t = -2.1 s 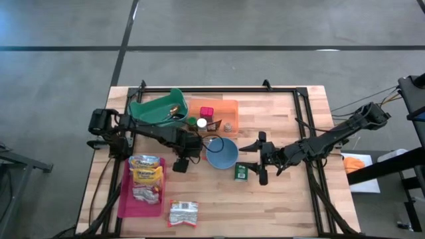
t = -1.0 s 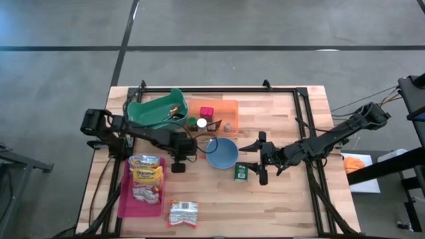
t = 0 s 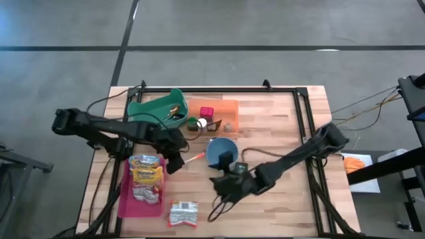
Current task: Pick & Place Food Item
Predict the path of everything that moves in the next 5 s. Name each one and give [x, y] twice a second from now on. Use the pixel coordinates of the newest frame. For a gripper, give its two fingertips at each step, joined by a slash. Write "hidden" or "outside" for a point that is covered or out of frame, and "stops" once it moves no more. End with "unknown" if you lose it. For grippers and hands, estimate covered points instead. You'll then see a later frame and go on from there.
pink-handled spoon: [191, 160] [189, 165] [187, 169] [186, 172] [186, 173] [186, 174] [187, 174] [187, 173] [186, 172] [183, 170] [181, 165]
robot's left gripper: [183, 163]/[183, 163] [182, 168]/[182, 168] [183, 172]/[183, 172] [183, 173]/[183, 173] [183, 175]/[183, 175] [186, 172]/[185, 176] [181, 162]/[181, 166] [178, 149]/[179, 152] [169, 157]/[169, 160] [165, 162]/[165, 166] [162, 170]/[162, 174]
robot's right gripper: [210, 177]/[209, 165] [200, 174]/[197, 165] [198, 166]/[195, 158] [197, 161]/[196, 161] [196, 164]/[196, 164] [195, 168]/[195, 168] [195, 170]/[195, 170] [194, 169]/[194, 169] [194, 169]/[194, 169] [191, 168]/[191, 167] [190, 160]/[190, 160]

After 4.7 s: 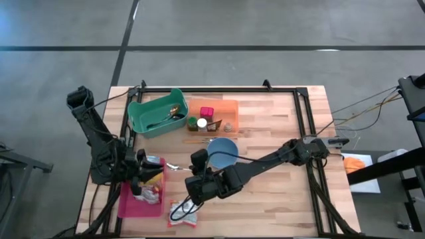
pink-handled spoon: [182, 169] [181, 162] [180, 158] [179, 158] stops
robot's left gripper: [163, 167]/[162, 171] [164, 171]/[164, 175] [171, 165]/[172, 168] [173, 164]/[175, 166] [177, 162]/[178, 164] [184, 164]/[185, 166] [189, 168]/[189, 171] [189, 166]/[190, 171] [183, 153]/[186, 158] [184, 152]/[186, 155] [187, 154]/[187, 154]
robot's right gripper: [190, 166]/[190, 166] [189, 158]/[189, 157] stops

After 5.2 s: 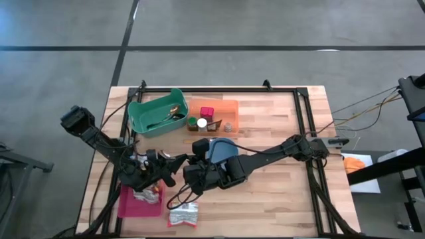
pink-handled spoon: [176, 158] [174, 157] [170, 148] [166, 130] [149, 121] [153, 120] [160, 121] stops
robot's left gripper: [187, 155]/[188, 155] [188, 156]/[188, 156] [180, 149]/[180, 149] [171, 129]/[171, 129] [161, 111]/[161, 111] [160, 107]/[160, 107] [161, 119]/[161, 119] stops
robot's right gripper: [187, 158]/[187, 157] [187, 159]/[187, 156] [189, 163]/[191, 152] [214, 149]/[218, 139] [224, 135]/[229, 125] [236, 134]/[243, 126] [231, 144]/[237, 135] [229, 149]/[234, 139] stops

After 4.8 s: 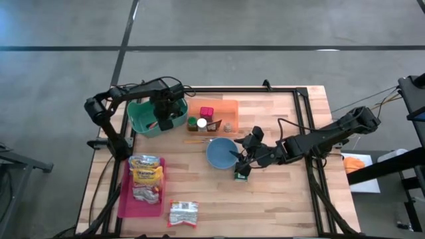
green-capped spice jar: [192, 124] [192, 124] [192, 124] [192, 124] hidden hidden [192, 123] [193, 122] [194, 119] [194, 117] [197, 115]
robot's left gripper: [161, 121]/[161, 121] [160, 119]/[161, 122] [152, 115]/[155, 120] [159, 116]/[162, 122] [189, 132]/[189, 140] [198, 138]/[197, 145] [200, 141]/[199, 147] [200, 140]/[199, 147] [202, 136]/[202, 143] [201, 132]/[201, 139] [202, 140]/[201, 146]
robot's right gripper: [229, 151]/[234, 141] [229, 151]/[234, 141] [230, 152]/[234, 142] [230, 153]/[234, 142] [229, 152]/[234, 142] [233, 159]/[236, 148] stops

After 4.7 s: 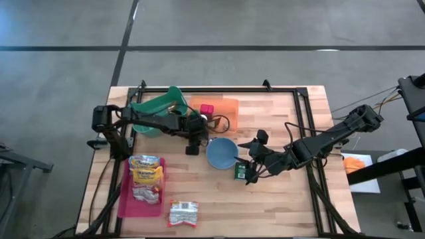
green-capped spice jar: [195, 116] [198, 114] [201, 111] stops
pink-lidded spice tin: [207, 112] [211, 110] [215, 109] stops
robot's left gripper: [202, 136]/[201, 143] [202, 140]/[201, 147] [201, 138]/[201, 145] [196, 132]/[196, 139] [192, 128]/[194, 135] [185, 125]/[187, 132] [182, 123]/[184, 130] [191, 127]/[193, 134] [199, 142]/[199, 149] stops
robot's right gripper: [234, 157]/[238, 146] [234, 157]/[238, 146] [234, 158]/[238, 146] [235, 160]/[238, 148] [236, 149]/[242, 139] [243, 149]/[248, 138] [254, 144]/[257, 134] [253, 134]/[258, 124] stops

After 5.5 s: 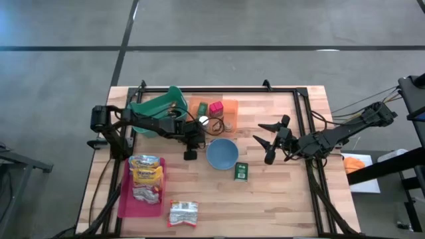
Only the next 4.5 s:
wooden-handled spoon: [201, 141] [201, 141] [201, 141] [201, 141] [201, 141] [201, 141] [198, 141] [196, 140] [179, 122] [157, 104]
robot's left gripper: [198, 144]/[198, 146] [198, 144]/[198, 144] [197, 144]/[197, 144] [199, 142]/[199, 147] [200, 142]/[200, 144] [199, 142]/[199, 143] [196, 146]/[196, 147] [192, 141]/[192, 142] [174, 124]/[174, 125] [155, 103]/[156, 104]

